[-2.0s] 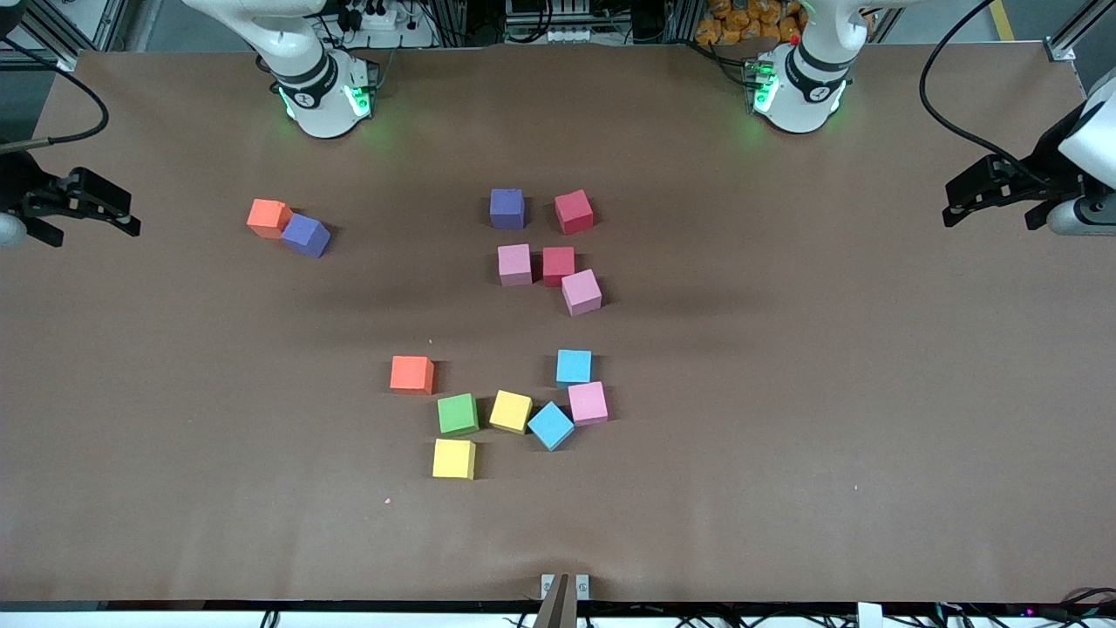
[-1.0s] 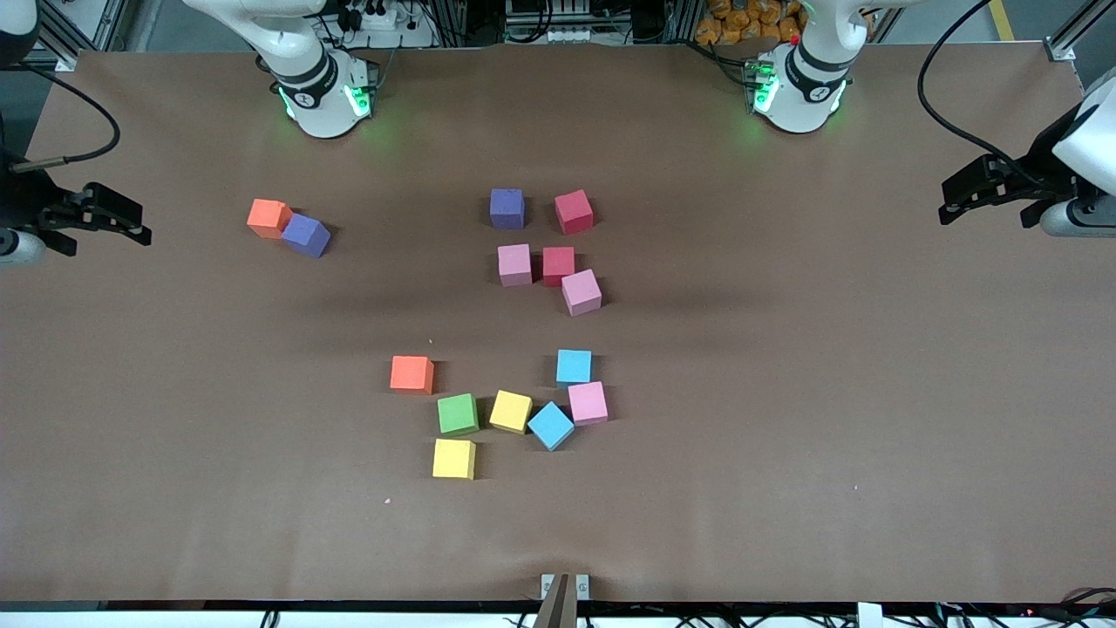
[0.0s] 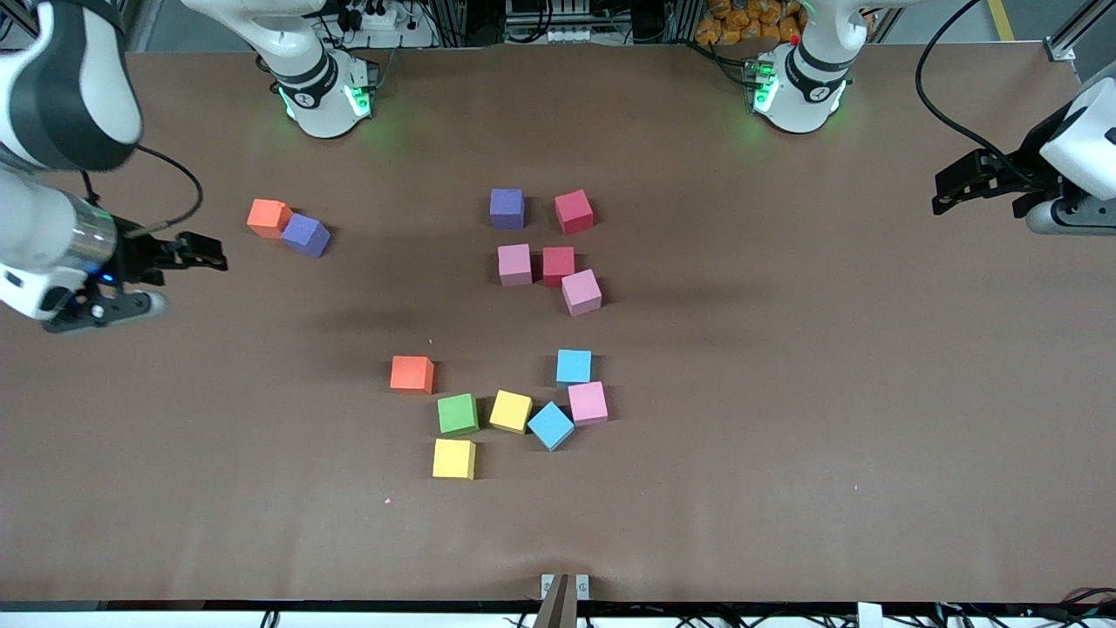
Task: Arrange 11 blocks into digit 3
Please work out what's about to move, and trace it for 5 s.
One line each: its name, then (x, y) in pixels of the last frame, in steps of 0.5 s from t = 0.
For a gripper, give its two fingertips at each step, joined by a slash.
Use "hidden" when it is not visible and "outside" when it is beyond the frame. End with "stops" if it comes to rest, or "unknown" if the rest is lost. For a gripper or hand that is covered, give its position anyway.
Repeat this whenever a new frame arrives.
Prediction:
robot's left gripper: (936, 210)/(1010, 211) (935, 210)/(1009, 212) (932, 210)/(1006, 212) (914, 207)/(988, 212) stops
robot's right gripper: (163, 277)/(222, 264) (243, 302)/(291, 284) (343, 273)/(383, 249) (406, 246)/(447, 226) (458, 213)/(500, 200) (475, 206)/(516, 199) (480, 209)/(521, 204) stops

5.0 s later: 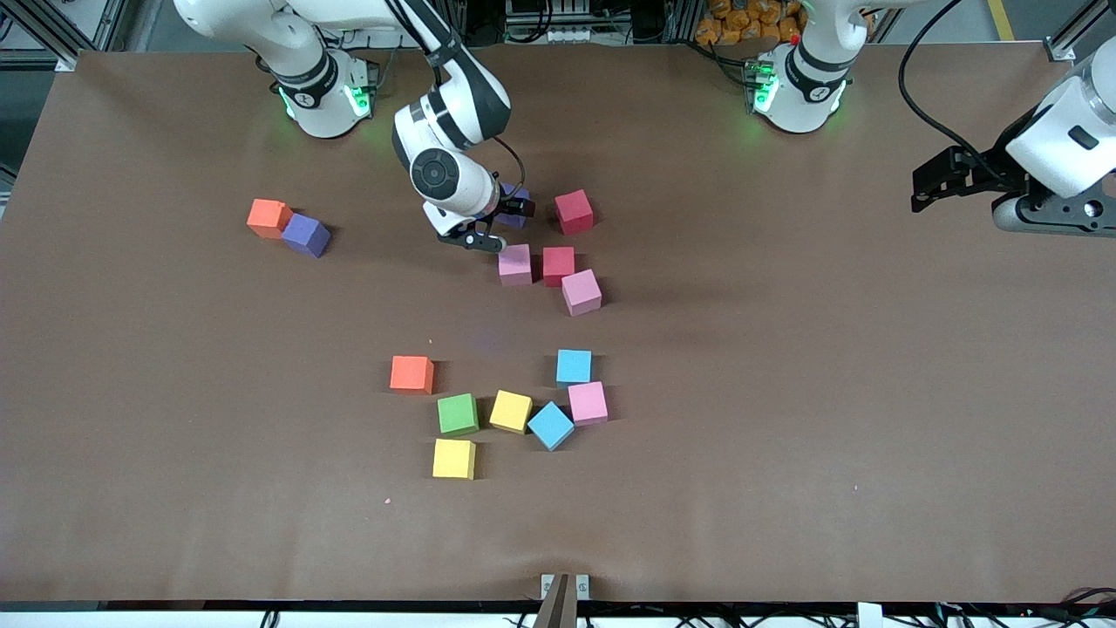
purple cube: (513, 206) (514, 208) (516, 208) (521, 210) (526, 213) stops
robot's left gripper: (915, 207)/(989, 212) (915, 207)/(989, 212) (915, 207)/(990, 212) (916, 208)/(990, 212) (916, 208)/(990, 212) (916, 208)/(990, 212) (916, 208)/(990, 212) (916, 208)/(990, 212) (916, 208)/(990, 212) (846, 206)/(917, 215) (703, 241)/(765, 243)
robot's right gripper: (483, 202)/(523, 210) (488, 199)/(528, 207) (497, 203)/(522, 209) (508, 202)/(532, 203) (513, 208)/(537, 209) (513, 213)/(537, 215) (517, 215)/(541, 216) (510, 214)/(551, 216) (500, 212)/(544, 212) (481, 239)/(526, 236) (484, 265)/(528, 260)

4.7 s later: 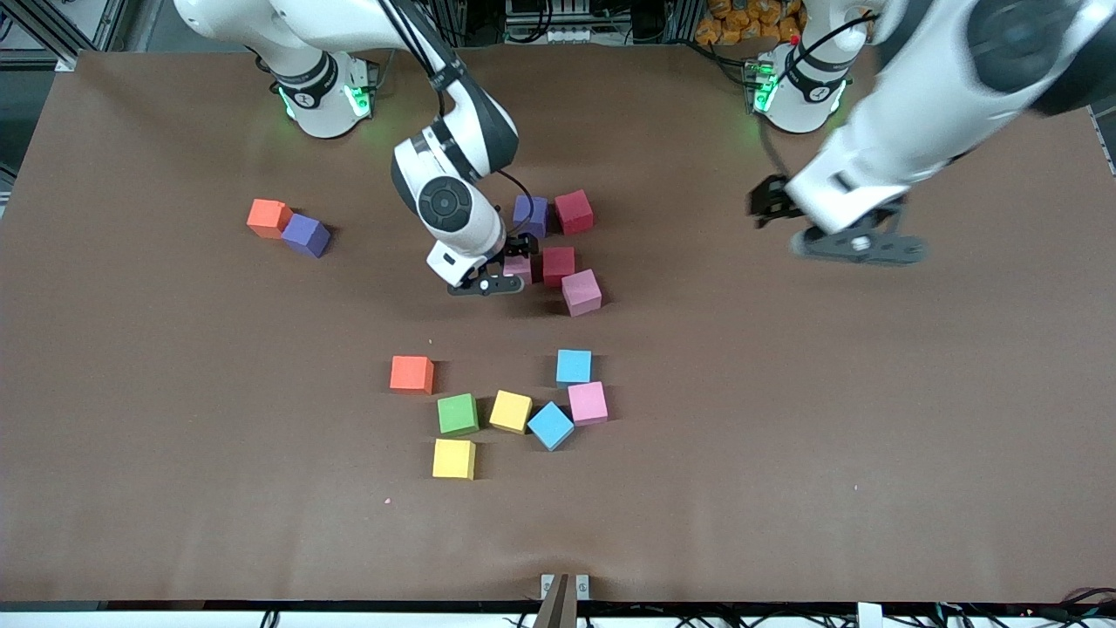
robot's left gripper: (760, 224)/(826, 230) (694, 250)/(755, 249) (690, 254)/(749, 254) (689, 252)/(747, 252) (685, 249)/(743, 250) (680, 247)/(739, 247) (677, 252)/(735, 252) (676, 257)/(734, 256) (679, 261)/(738, 260) stops

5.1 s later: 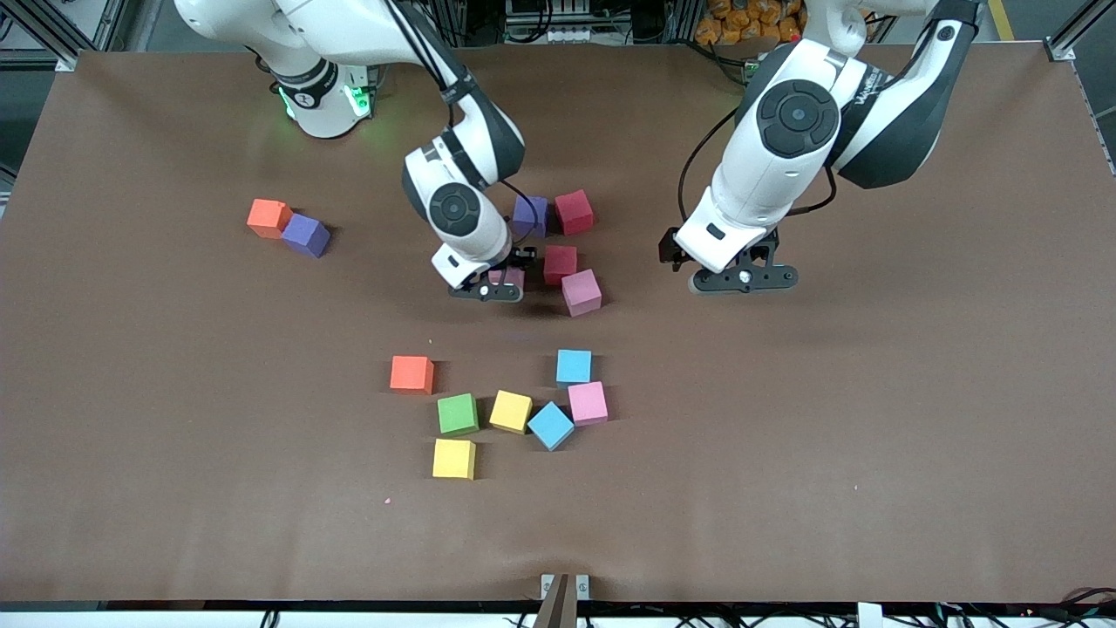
pink cube: (507, 269) (494, 263) (481, 234) (470, 208) (474, 196) (474, 200) (481, 202) (489, 204) (494, 213) stops
robot's left gripper: (675, 267)/(734, 264) (636, 250)/(692, 247) (605, 242)/(657, 244) (597, 214)/(642, 235) (608, 205)/(640, 241) stops
robot's right gripper: (493, 264)/(521, 265) (479, 265)/(505, 260) (463, 227)/(489, 220) (454, 212)/(478, 200) (458, 198)/(476, 179) (459, 207)/(470, 185) (468, 209)/(475, 187) (480, 211)/(484, 189) (486, 224)/(490, 202) stops

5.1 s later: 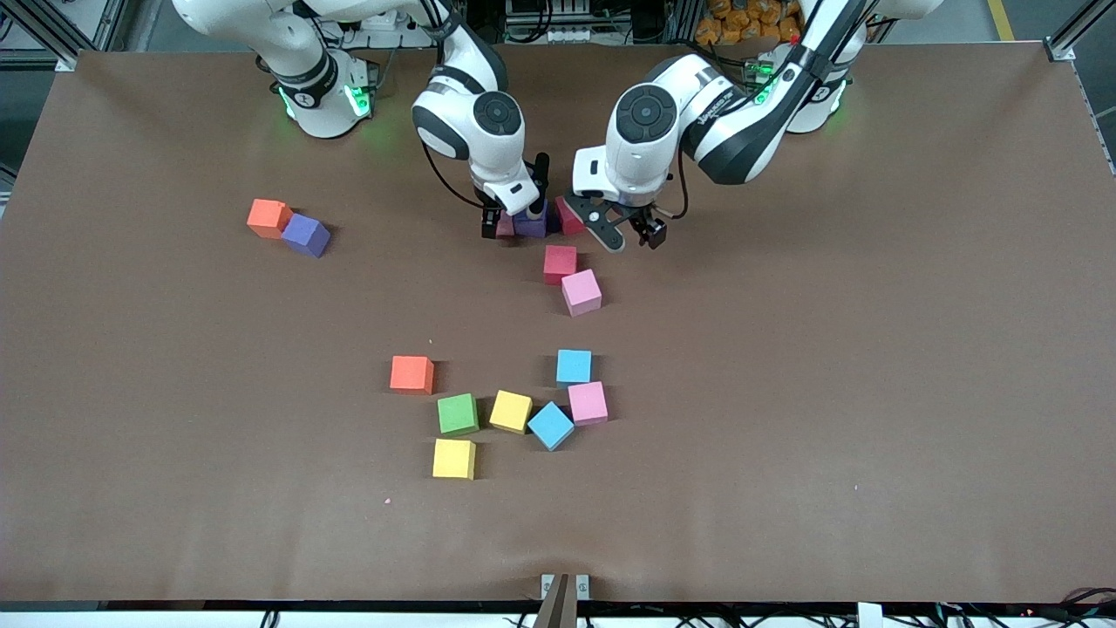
robot's left gripper: (609, 207)/(642, 241) (606, 208)/(640, 241) (577, 203)/(609, 235) (567, 185)/(594, 219) (570, 172)/(592, 207) (568, 174)/(587, 210) (568, 177)/(586, 213) (572, 177)/(591, 212) (572, 176)/(590, 211) (566, 186)/(582, 222) (568, 187)/(583, 223)
robot's right gripper: (489, 232)/(494, 197) (476, 229)/(484, 190) (393, 283)/(419, 245) (319, 356)/(360, 324) (322, 383)/(370, 370) (356, 376)/(404, 377) (383, 374)/(430, 376) (387, 377)/(433, 378) (392, 379)/(424, 381) stops

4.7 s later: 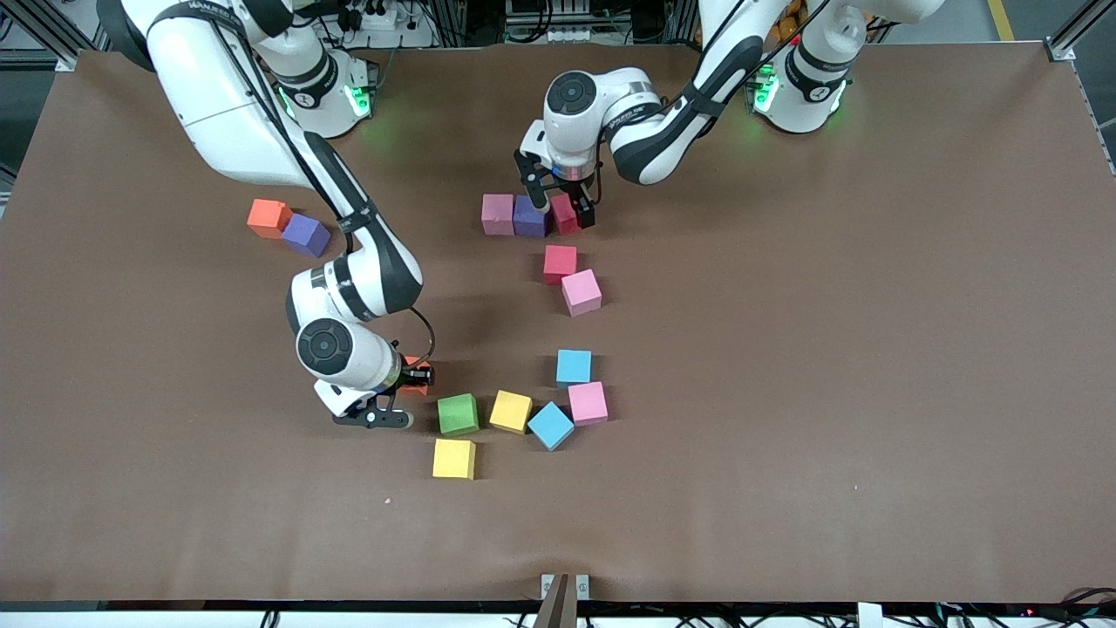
orange cube: (410, 375) (410, 375) (404, 381) (399, 385) (398, 386) (398, 386) (398, 386) (398, 386) (398, 381) (401, 361) (412, 327)
robot's left gripper: (565, 187)/(581, 222) (568, 188)/(583, 224) (569, 198)/(579, 220) (575, 208)/(580, 230) (571, 214)/(573, 237) (568, 210)/(568, 233) (566, 208)/(566, 230) stops
robot's right gripper: (393, 380)/(422, 381) (393, 380)/(422, 381) (391, 384)/(419, 386) (380, 390)/(410, 392) (380, 390)/(410, 392) (380, 390)/(410, 392) (380, 390)/(410, 392) (381, 390)/(410, 392) (381, 387)/(410, 389) (384, 363)/(413, 364) (393, 330)/(423, 329)

